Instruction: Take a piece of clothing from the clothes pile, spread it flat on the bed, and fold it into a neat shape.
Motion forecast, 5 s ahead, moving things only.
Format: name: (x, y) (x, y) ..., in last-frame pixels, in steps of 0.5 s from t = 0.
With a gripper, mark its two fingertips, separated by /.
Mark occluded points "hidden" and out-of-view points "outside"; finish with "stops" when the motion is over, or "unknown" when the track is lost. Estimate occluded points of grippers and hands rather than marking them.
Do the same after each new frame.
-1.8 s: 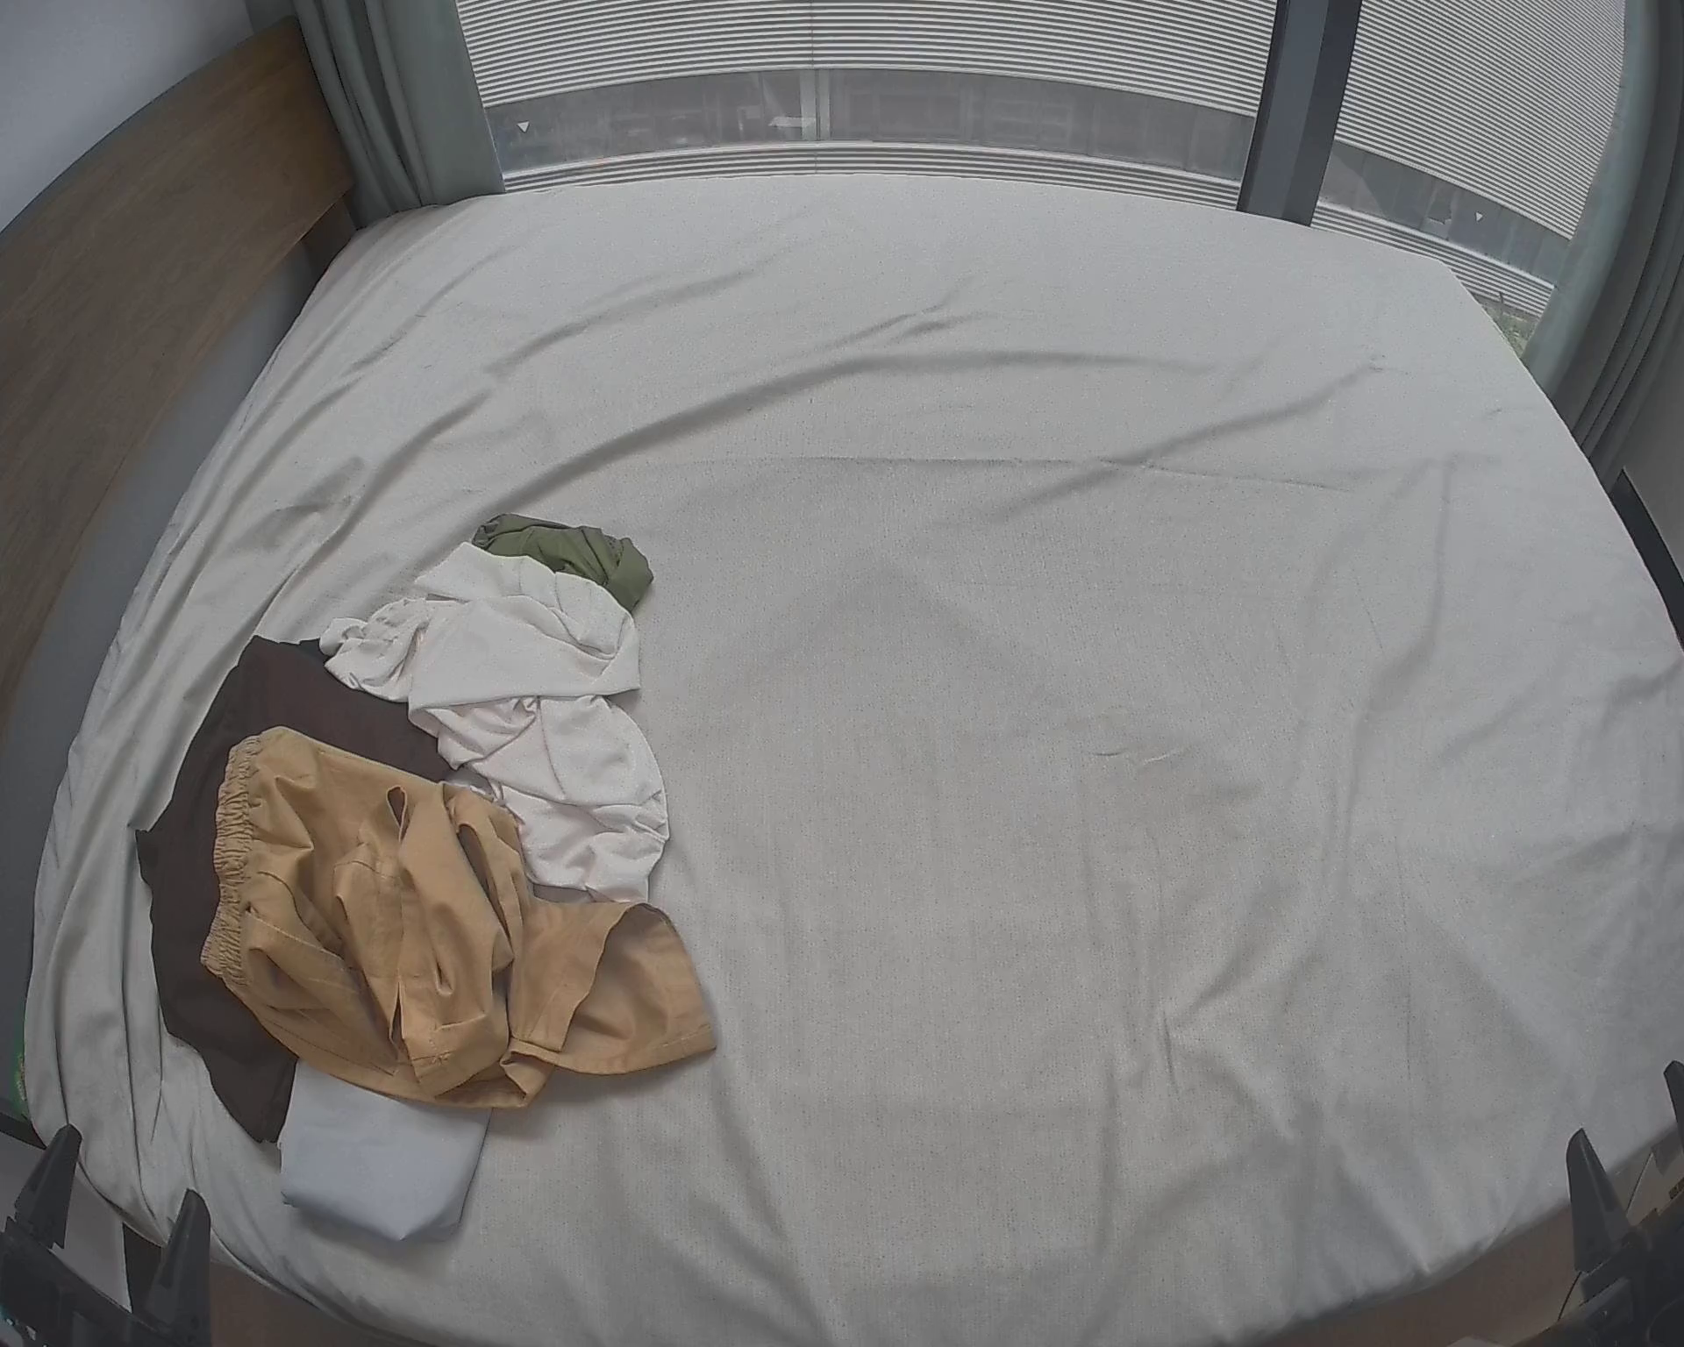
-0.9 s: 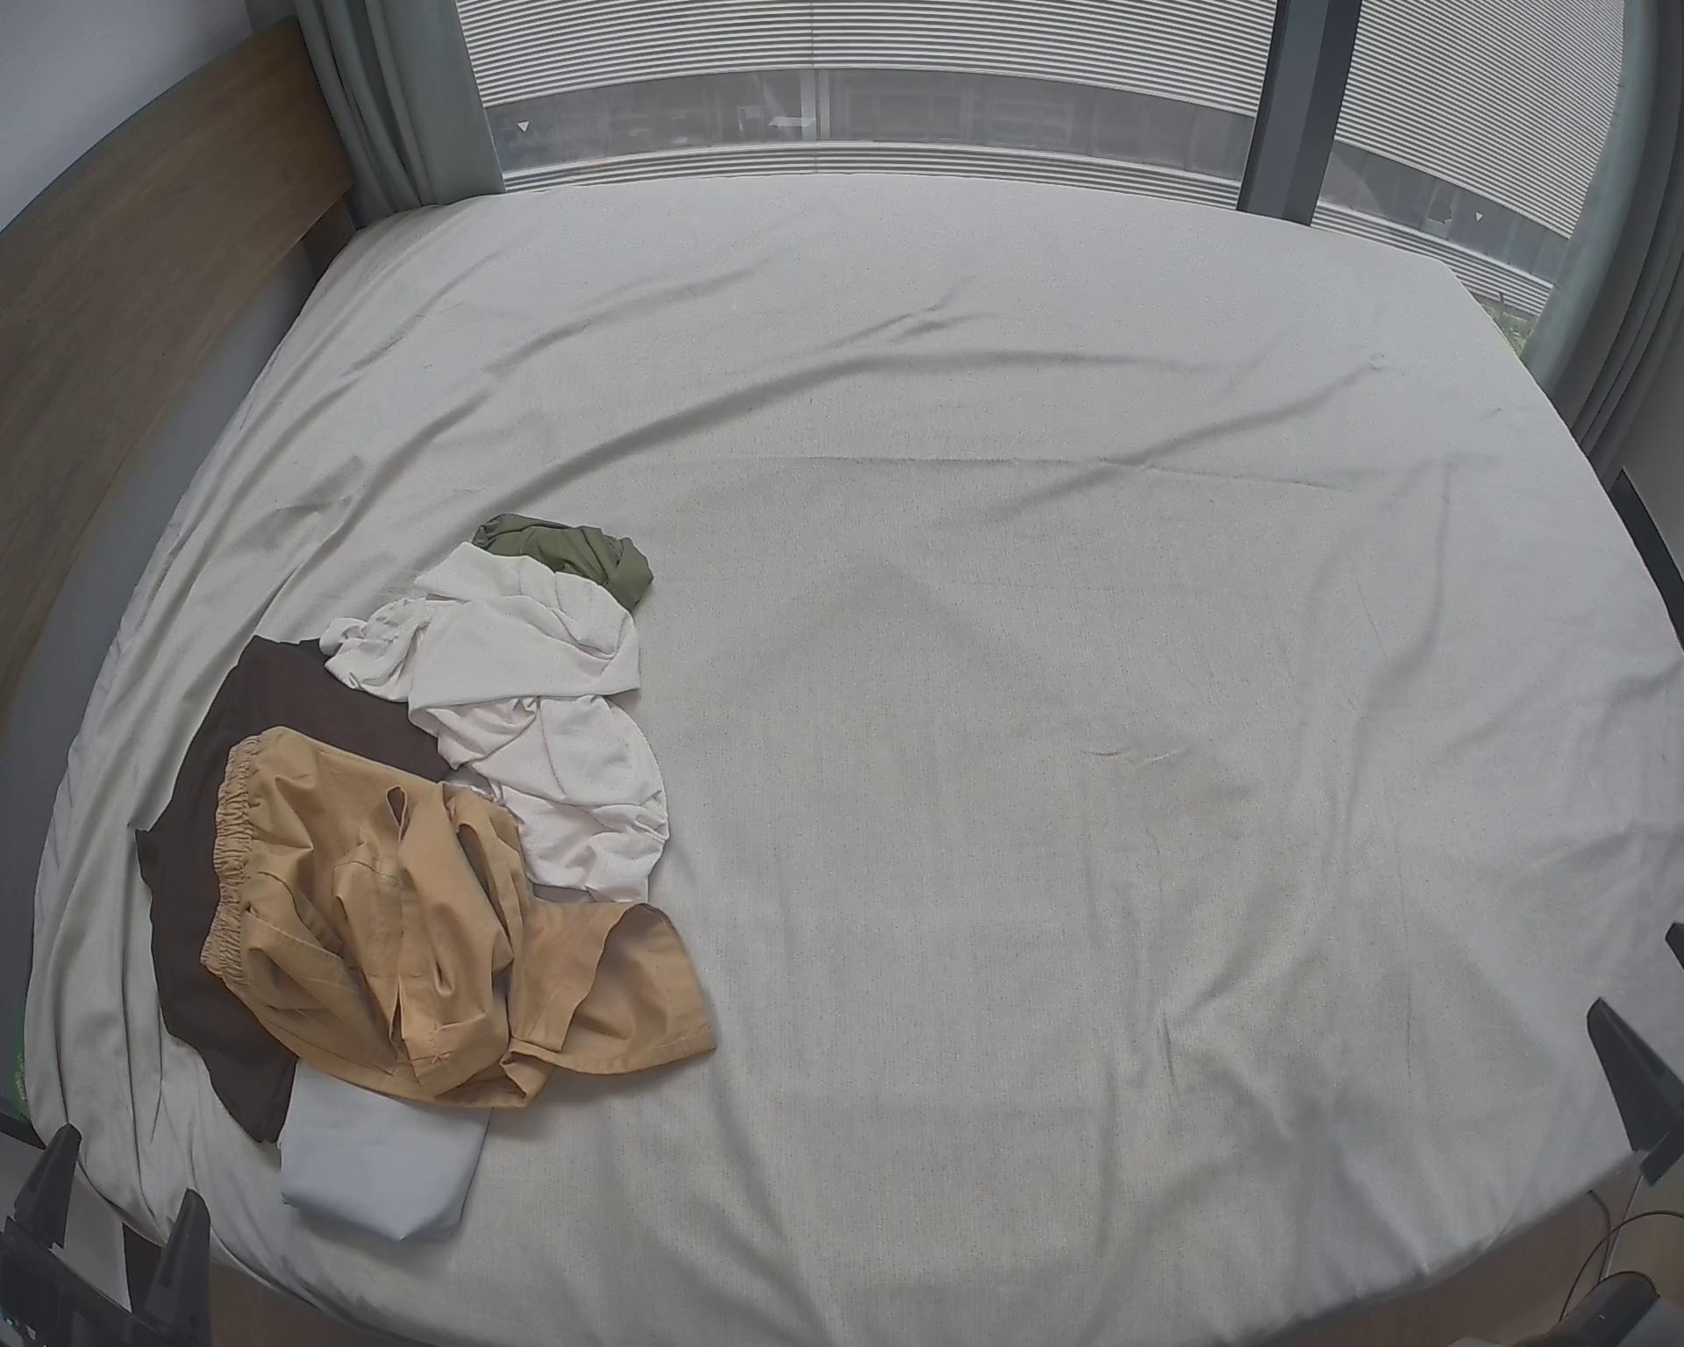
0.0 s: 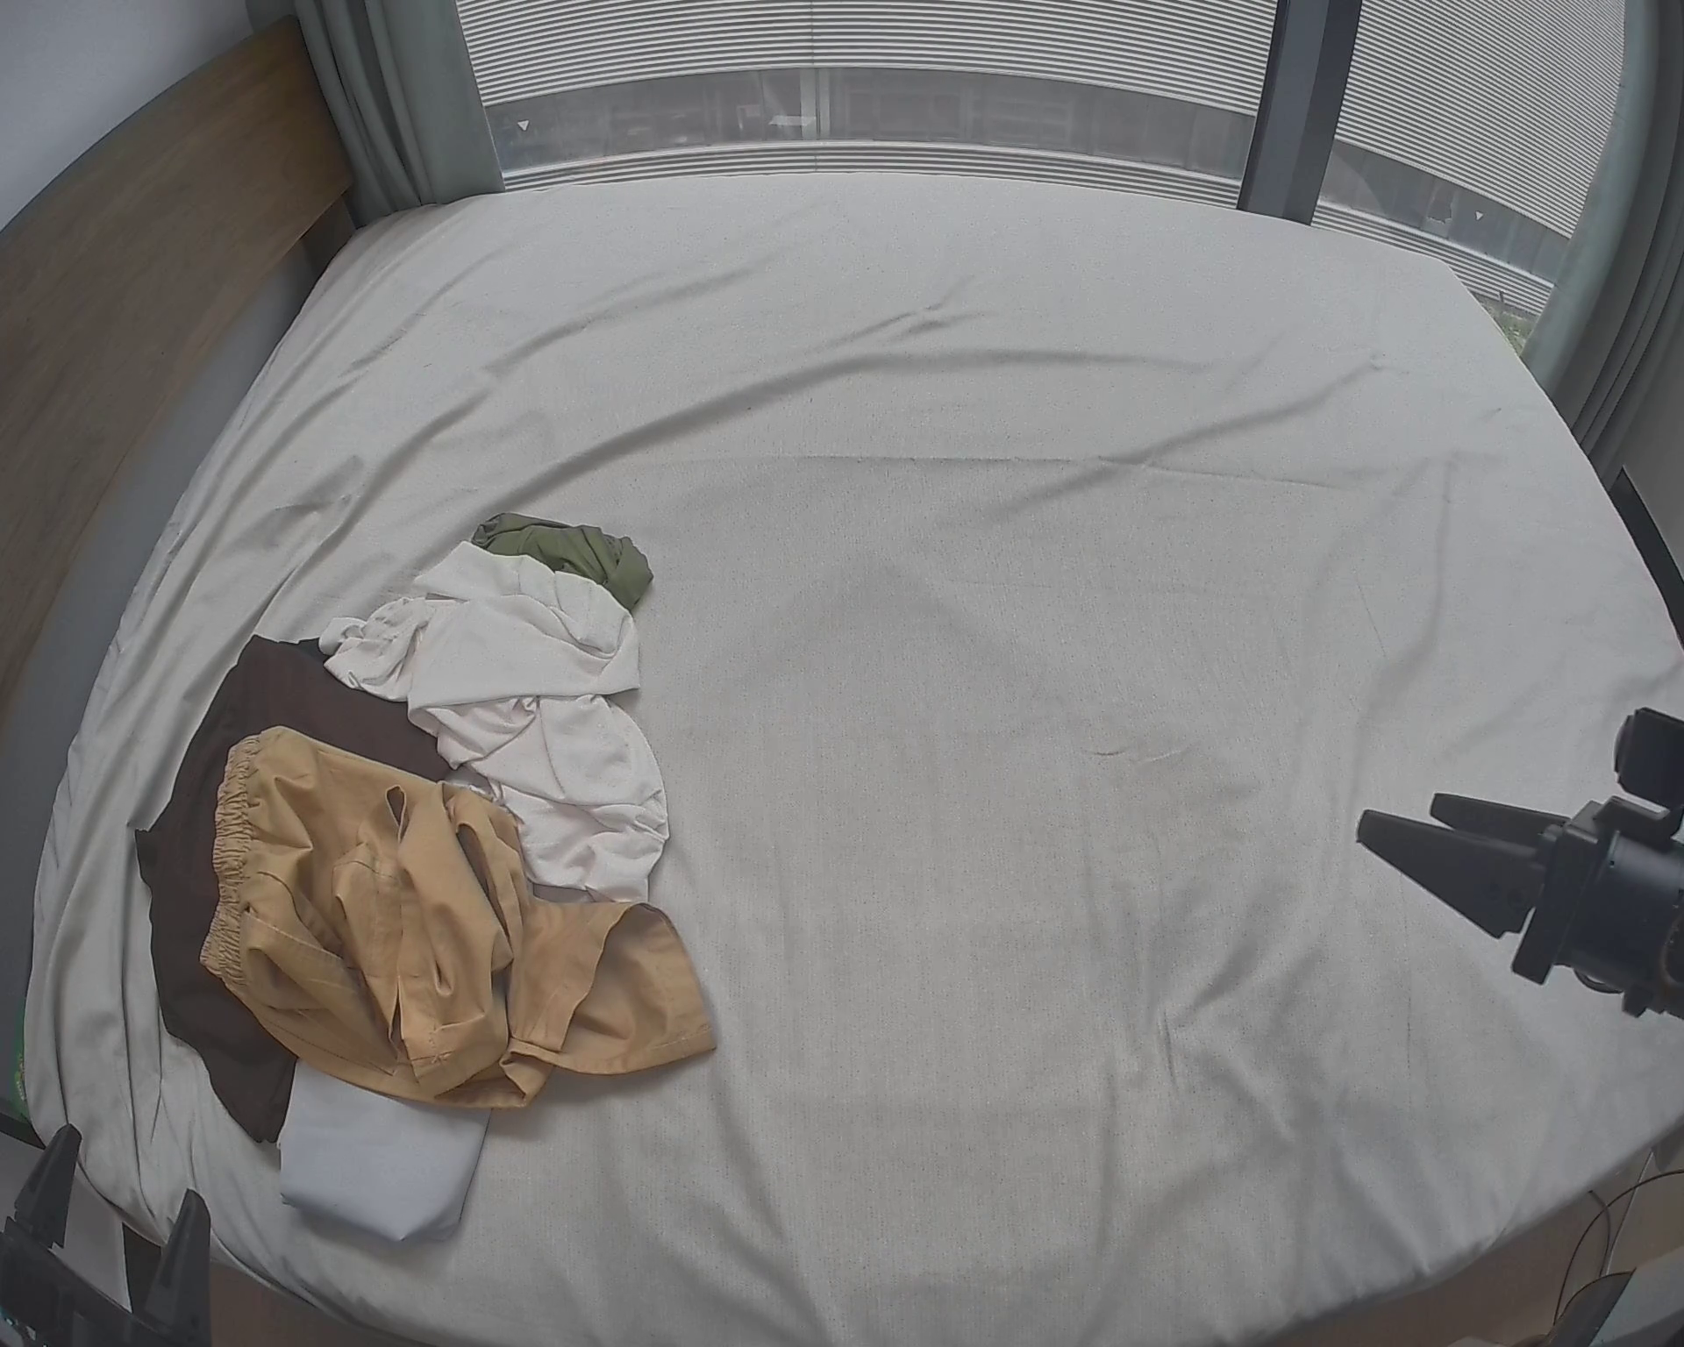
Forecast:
robot's right gripper: (1361, 806)/(1432, 789) (1164, 794)/(1254, 793) (998, 839)/(1107, 833) (849, 922)/(966, 912) (758, 937)/(877, 927) (671, 967)/(790, 957) (621, 1001)/(737, 991) (621, 1009)/(734, 1003) (589, 1024)/(703, 1022) (593, 1012)/(689, 1015) (663, 1018)/(672, 1019)

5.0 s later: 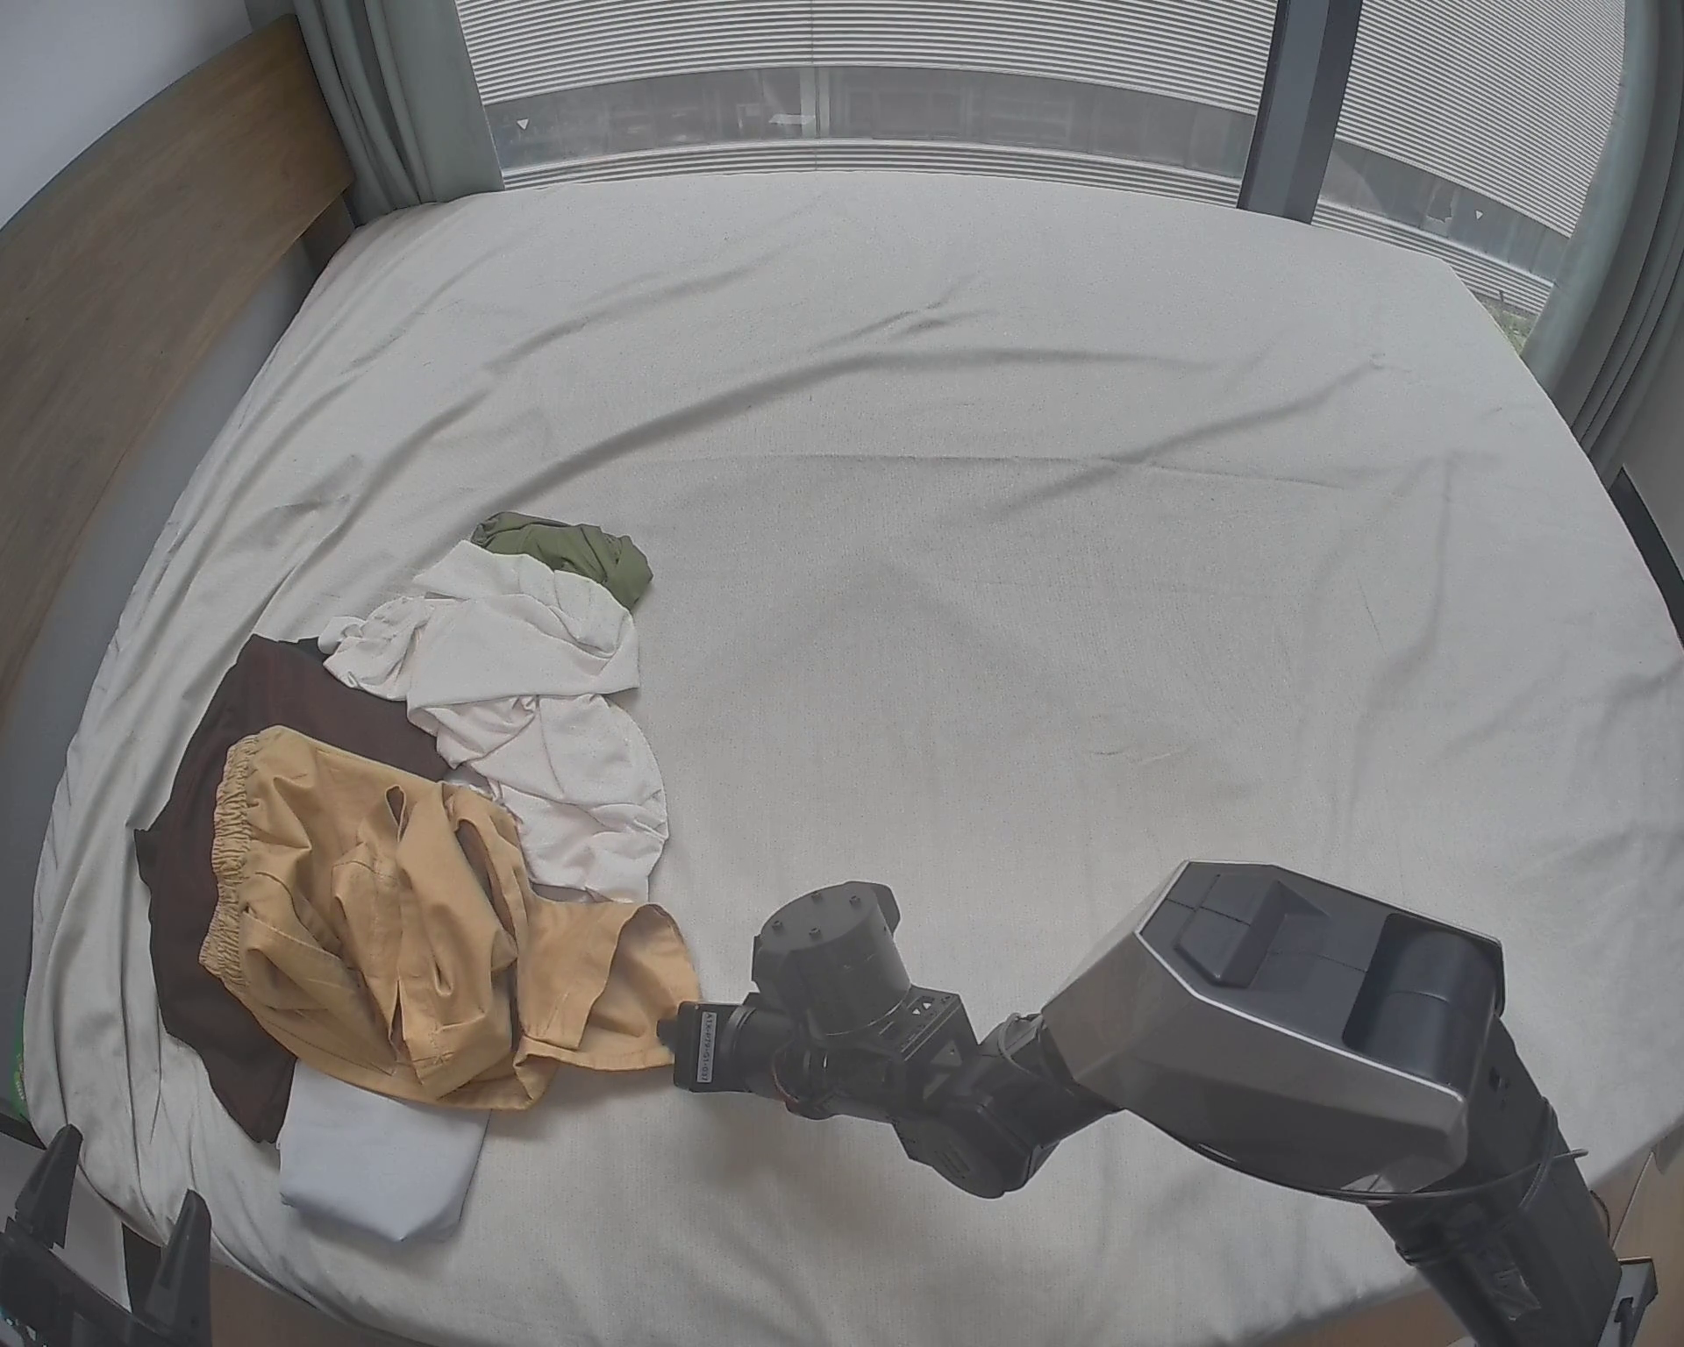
tan drawstring shorts: (429, 931) (467, 933) (506, 935) (548, 944) (604, 962) (680, 983) (761, 1006) (829, 1028) (879, 1048) (917, 1067) (930, 1073)
robot's right gripper: (663, 1018)/(672, 1019) (723, 1034)/(733, 1035) (802, 1016)/(811, 1016) (862, 1025)/(872, 1026) (930, 1031)/(939, 1031) (1012, 1045)/(1022, 1045) (1104, 1063)/(1113, 1063) (1186, 1090)/(1195, 1089) (1228, 1103)/(1237, 1102) (1262, 1129)/(1271, 1128) (1270, 1134)/(1279, 1131)

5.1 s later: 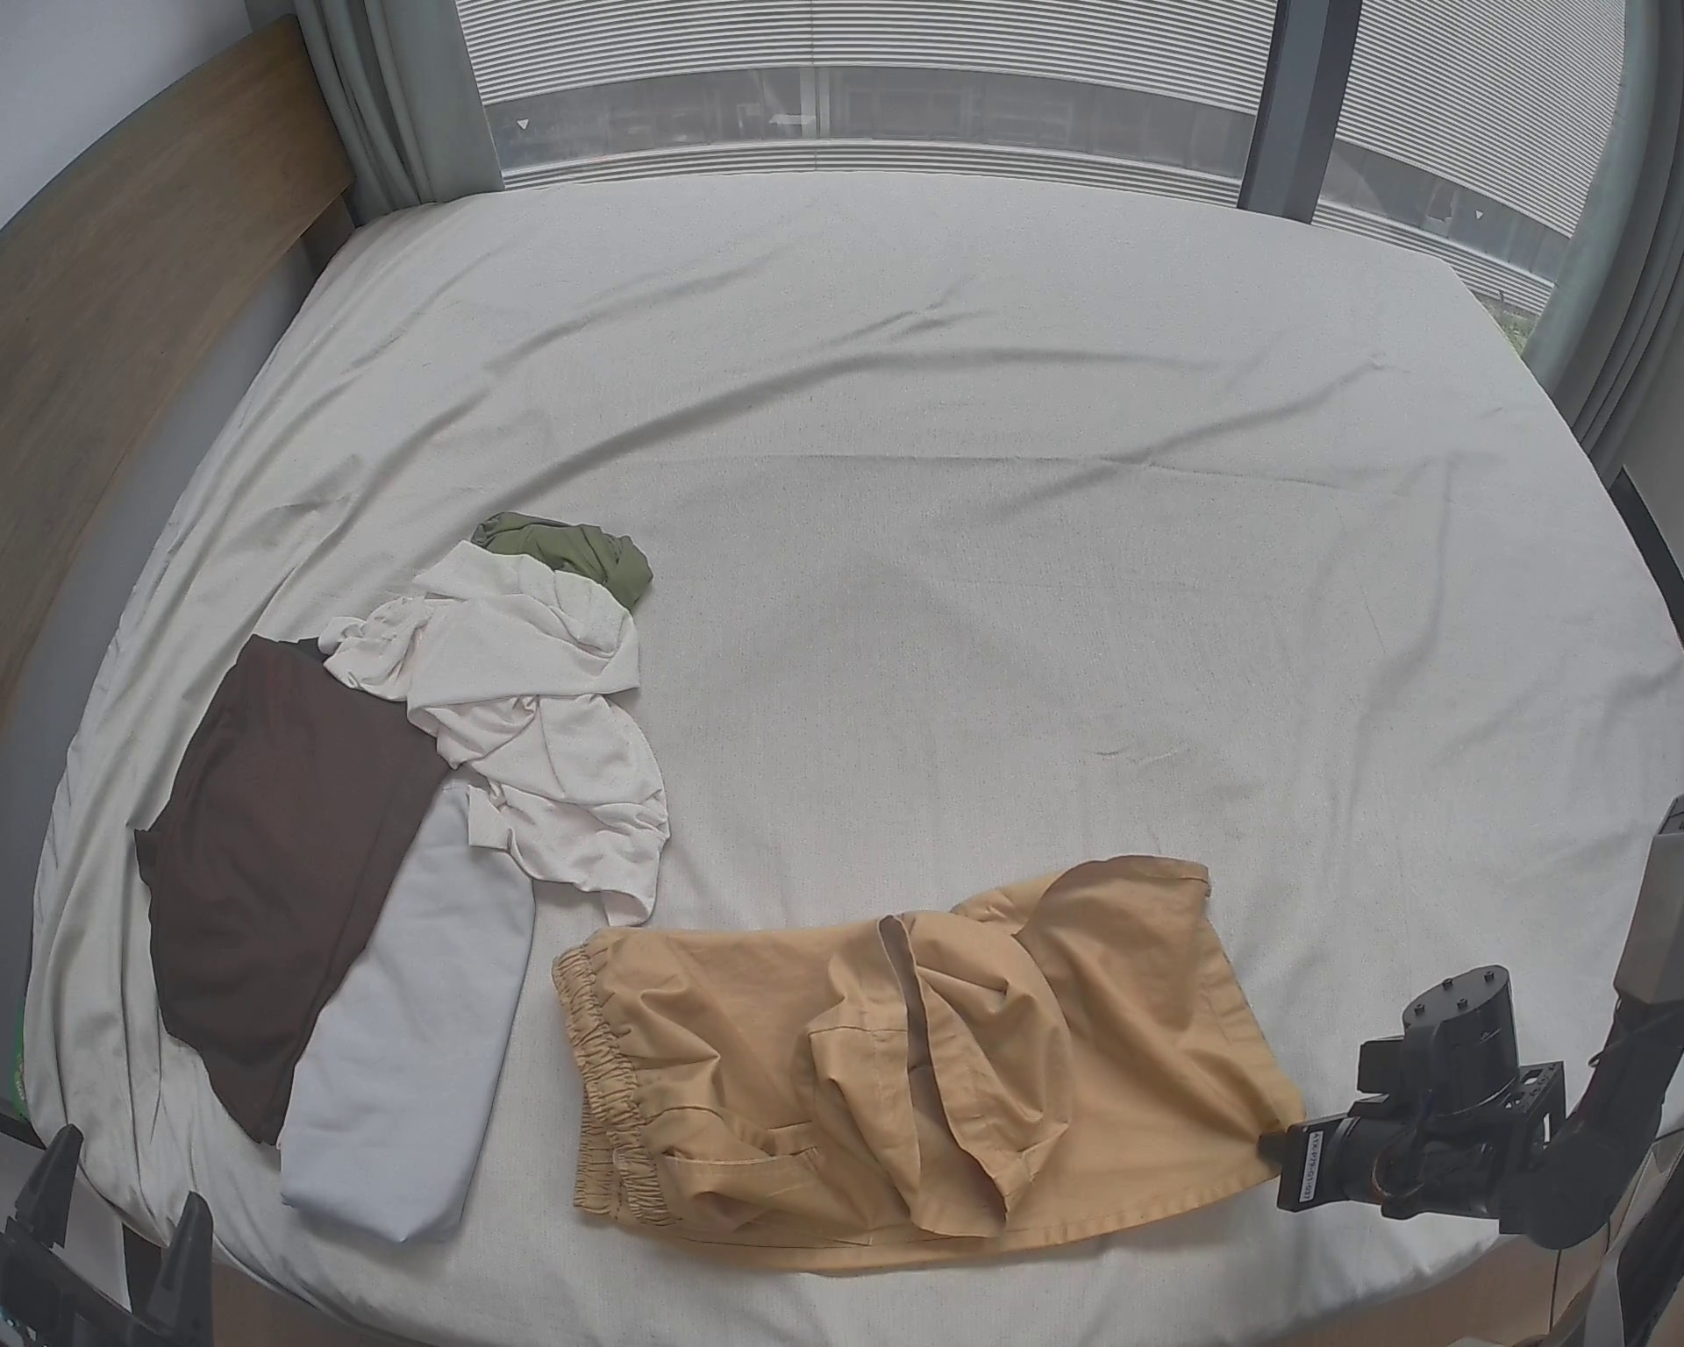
robot's left gripper: (77, 1127)/(194, 1195) (77, 1127)/(196, 1197) (77, 1127)/(196, 1197) (77, 1127)/(196, 1196) (77, 1127)/(195, 1196) (81, 1127)/(203, 1203) outside/(74, 1109) (233, 869)/(278, 963) (461, 966)/(522, 1050) (509, 1073)/(578, 1163) (553, 1124)/(619, 1208)
robot's right gripper: (1260, 1131)/(1284, 1126) (1160, 1093)/(1269, 1063) (1055, 1081)/(1164, 1041) (969, 1048)/(1069, 1000) (905, 1052)/(1003, 994) (850, 1093)/(951, 1029) (870, 1100)/(969, 1037) (948, 1051)/(1034, 1001) (1023, 1021)/(1095, 978) (1004, 1038)/(1082, 983) (1002, 1016)/(1080, 961)

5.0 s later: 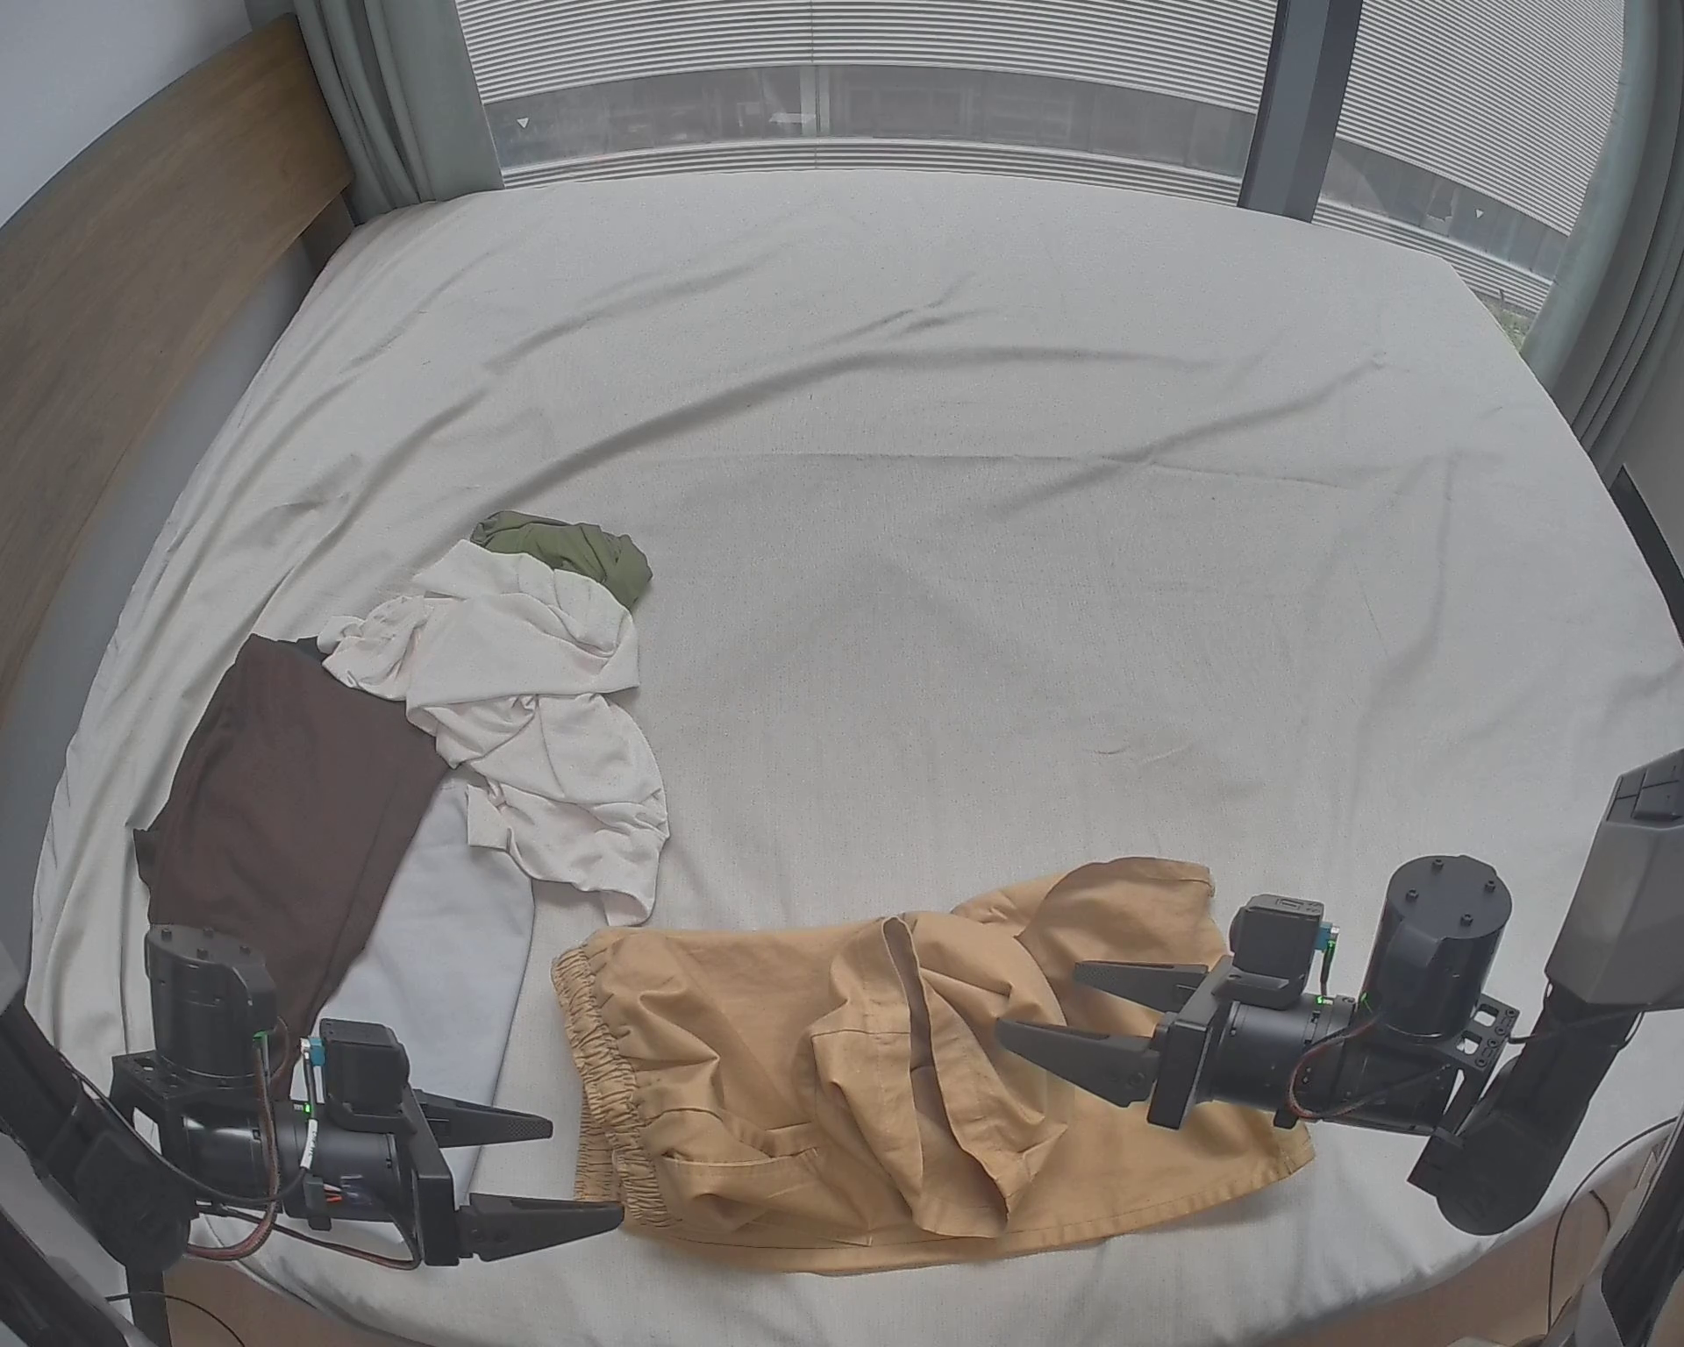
robot's left gripper: (553, 1124)/(619, 1208) (587, 1103)/(654, 1184) (630, 1144)/(695, 1211) (651, 1114)/(715, 1174) (668, 1116)/(730, 1179) (684, 1139)/(731, 1184) (685, 1097)/(689, 1100) (675, 1058)/(679, 1062) (673, 1067)/(676, 1071) (676, 1072)/(679, 1076) (679, 1079)/(683, 1083)
robot's right gripper: (1002, 1016)/(1080, 961) (1002, 1009)/(1079, 954) (1000, 1005)/(1077, 951) (995, 1011)/(1073, 955) (995, 1011)/(1073, 956) (993, 1012)/(1071, 956) (990, 1017)/(1068, 961) (937, 1057)/(1019, 992) (866, 1069)/(955, 1010) (811, 1062)/(901, 1009) (862, 1030)/(866, 1027)

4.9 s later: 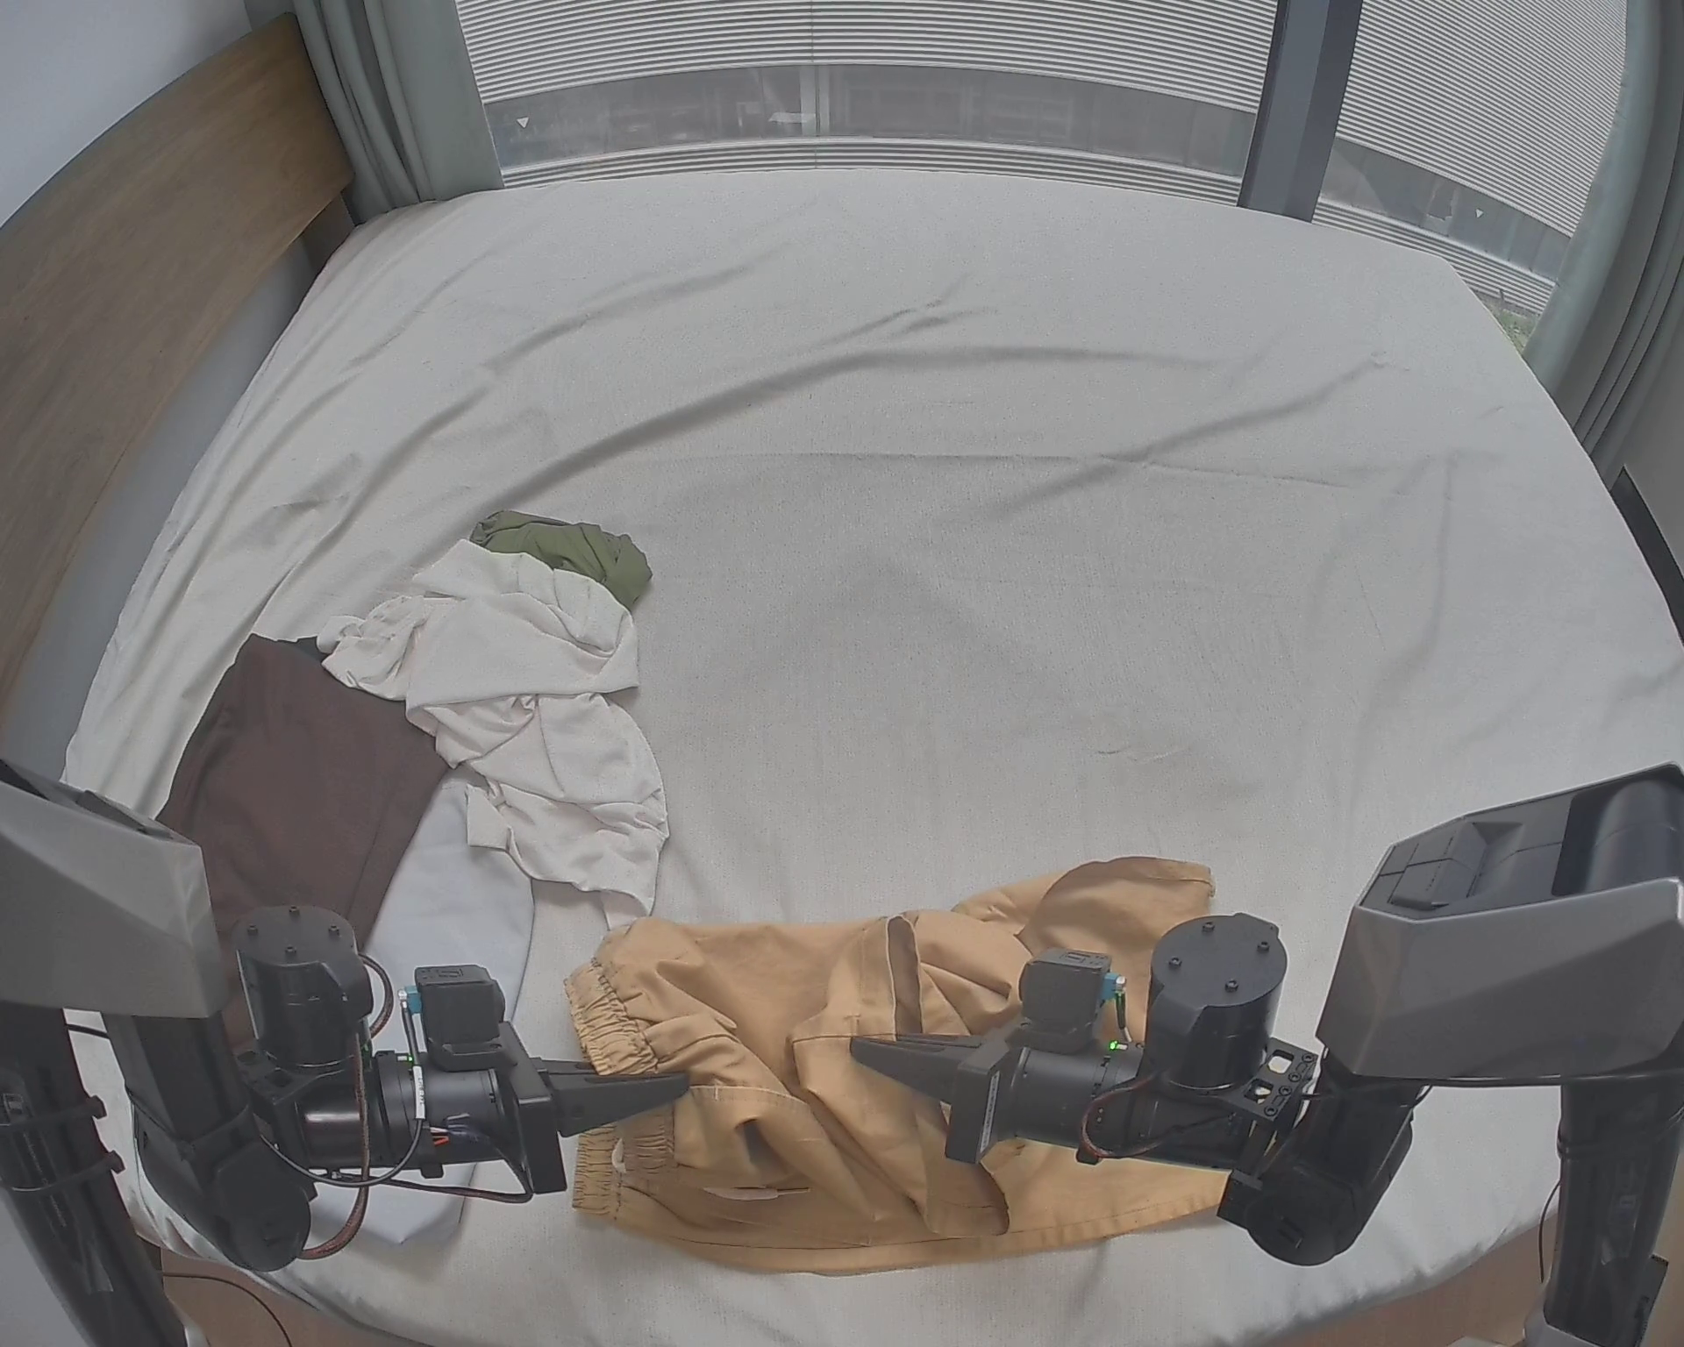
tan drawstring shorts: (934, 1071) (931, 1068) (930, 1066) (929, 1065) (929, 1065) (929, 1065) (929, 1065) (929, 1065) (923, 1055) (919, 1040) (916, 1028)
robot's left gripper: (678, 1079)/(682, 1082) (663, 1026)/(667, 1030) (642, 1001)/(646, 1004) (647, 1006)/(651, 1009) (651, 1009)/(654, 1012) (653, 1011)/(657, 1015) (653, 1011)/(657, 1015) (651, 997)/(655, 1001) (632, 941)/(635, 945) (623, 885)/(627, 889) (622, 860)/(625, 864)
robot's right gripper: (856, 1033)/(861, 1030) (959, 1002)/(963, 1000) (1015, 1029)/(1018, 1027) (964, 1057)/(1016, 1015) (900, 1034)/(968, 981) (851, 1031)/(921, 971) (874, 1000)/(883, 992) (906, 991)/(910, 988) (1043, 888)/(1046, 886) (1119, 817)/(1122, 816) (1153, 788)/(1155, 786)

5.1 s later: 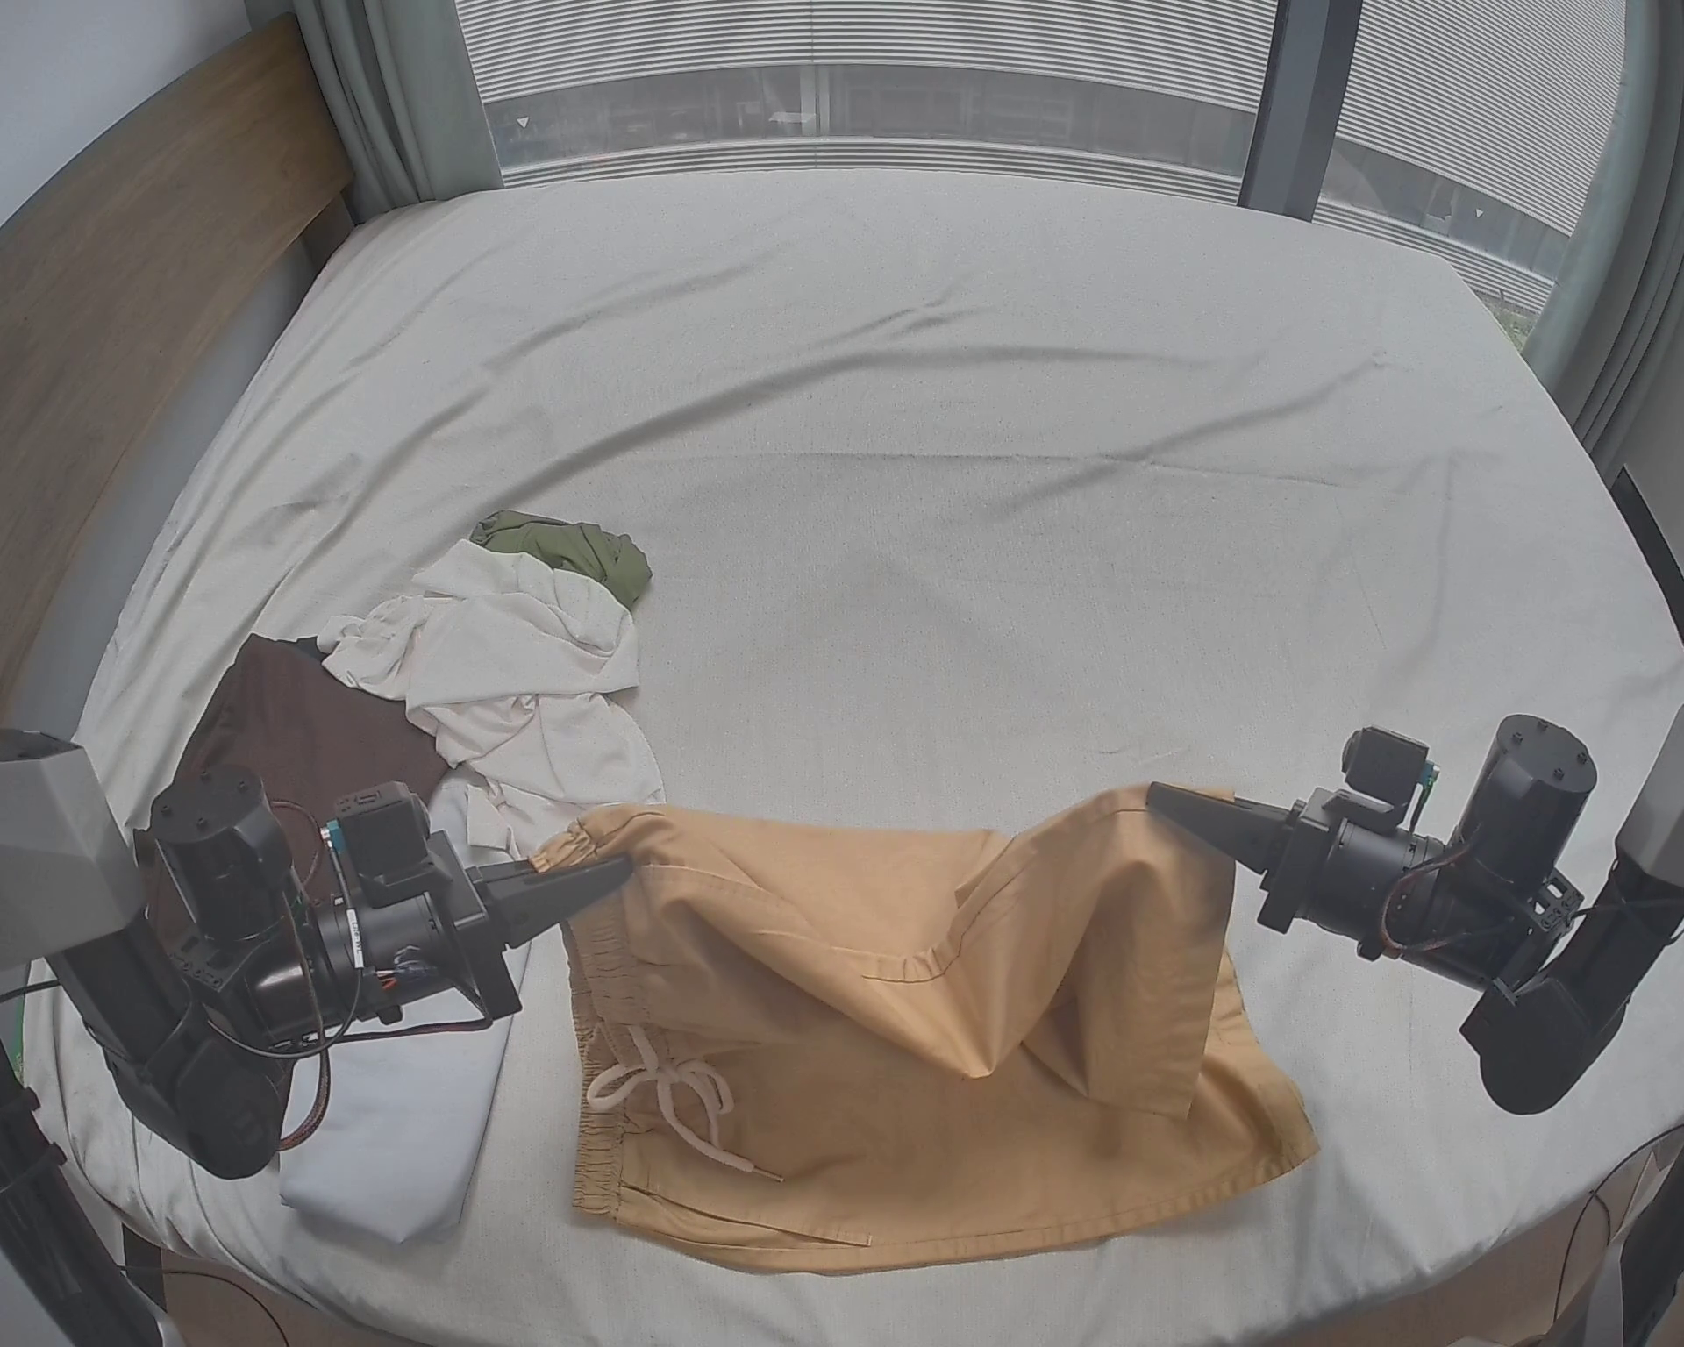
tan drawstring shorts: (916, 1026) (913, 1008) (917, 983) (921, 958) (931, 943) (937, 929) (936, 920) (929, 913) (926, 895) (910, 852) (905, 845)
robot's left gripper: (621, 856)/(624, 860) (589, 797)/(592, 799) (564, 769)/(567, 771) (538, 758)/(541, 760) (541, 770)/(545, 772) (544, 787)/(547, 789) (542, 782)/(545, 785) (528, 751)/(532, 753) (543, 699)/(547, 700) (531, 615)/(536, 615) (552, 624)/(557, 624)
robot's right gripper: (1159, 781)/(1162, 780) (1191, 733)/(1194, 732) (1228, 676)/(1230, 676) (1268, 631)/(1270, 631) (1293, 606)/(1295, 607) (1311, 586)/(1313, 587) (1317, 575)/(1319, 575) (1300, 598)/(1302, 599) (1289, 585)/(1291, 586) (1272, 528)/(1274, 529) (1259, 512)/(1261, 513)

